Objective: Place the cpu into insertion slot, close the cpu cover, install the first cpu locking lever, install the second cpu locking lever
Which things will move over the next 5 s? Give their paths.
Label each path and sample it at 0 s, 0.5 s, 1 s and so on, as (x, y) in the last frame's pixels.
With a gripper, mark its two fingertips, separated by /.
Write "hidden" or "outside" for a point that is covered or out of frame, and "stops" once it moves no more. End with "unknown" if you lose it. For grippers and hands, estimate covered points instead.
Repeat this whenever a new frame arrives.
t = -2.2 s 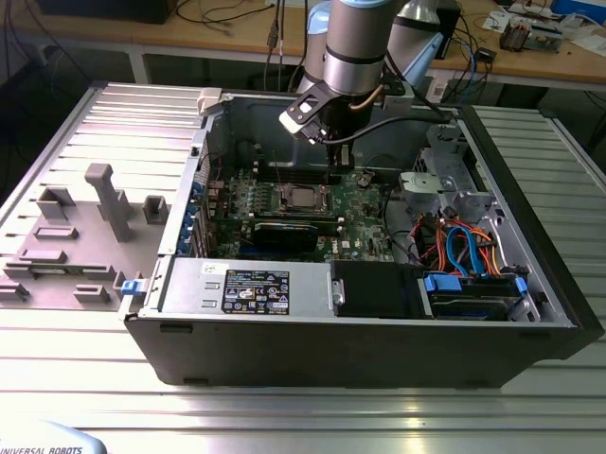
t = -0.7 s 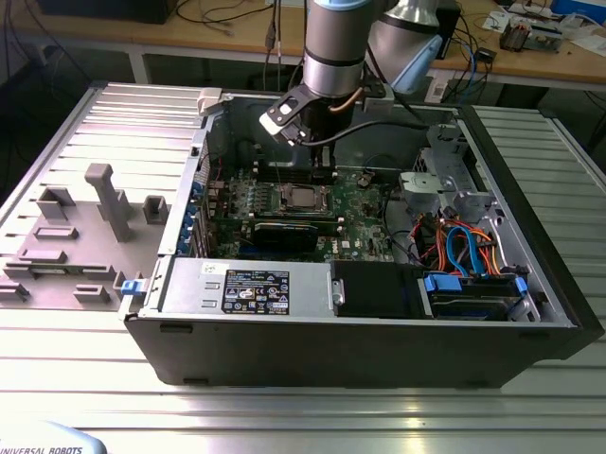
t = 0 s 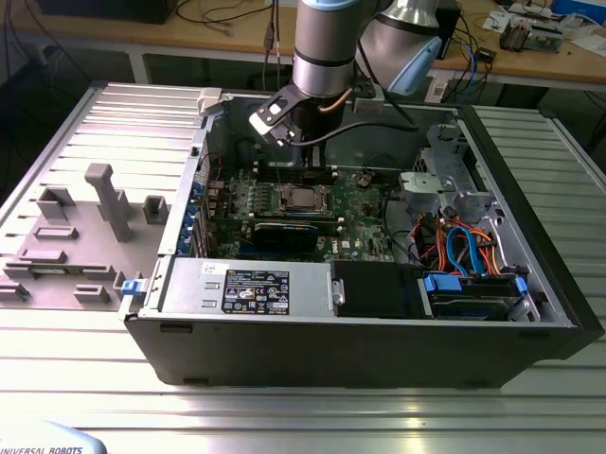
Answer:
metal CPU socket cover: (315, 189) (315, 189) (314, 190) (311, 191) (308, 192) (306, 193) stops
gripper: (308, 184)/(308, 184) (307, 184)/(307, 184) (307, 184)/(307, 184) (305, 184)/(305, 184) (296, 186)/(296, 186) (292, 192)/(292, 192) (291, 196)/(291, 196) stops

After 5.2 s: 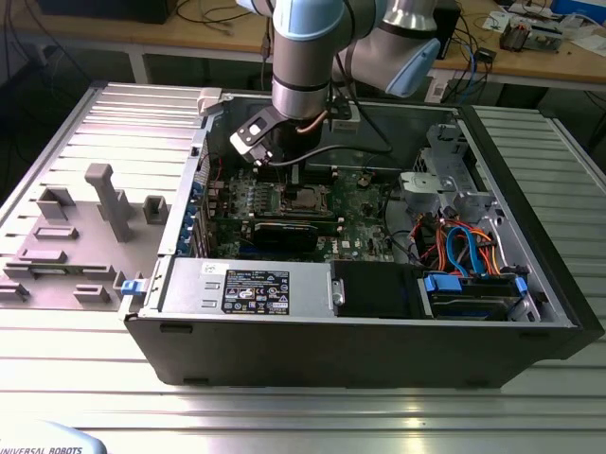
gripper: (290, 200)/(289, 199) (290, 198)/(290, 198) (293, 198)/(293, 197) (306, 198)/(306, 198) (308, 198)/(308, 198) (308, 198)/(308, 198) (308, 198)/(308, 198) (308, 196)/(308, 196) (309, 193)/(309, 193) (309, 190)/(309, 190) (309, 188)/(309, 187)

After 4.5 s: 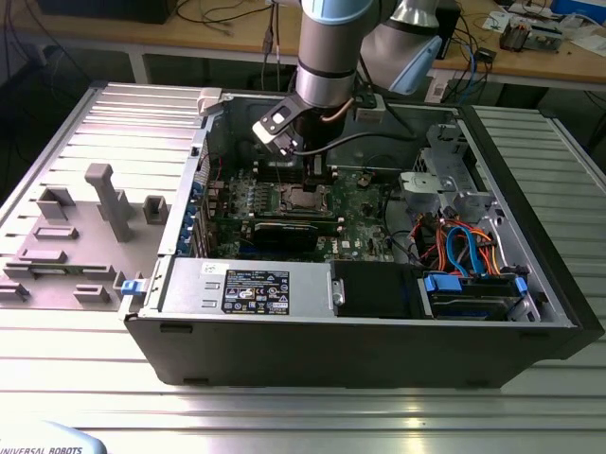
gripper: (309, 190)/(309, 190) (309, 188)/(309, 187) (310, 183)/(310, 183) (310, 178)/(310, 178) (310, 178)/(310, 178) (311, 176)/(311, 176) stops

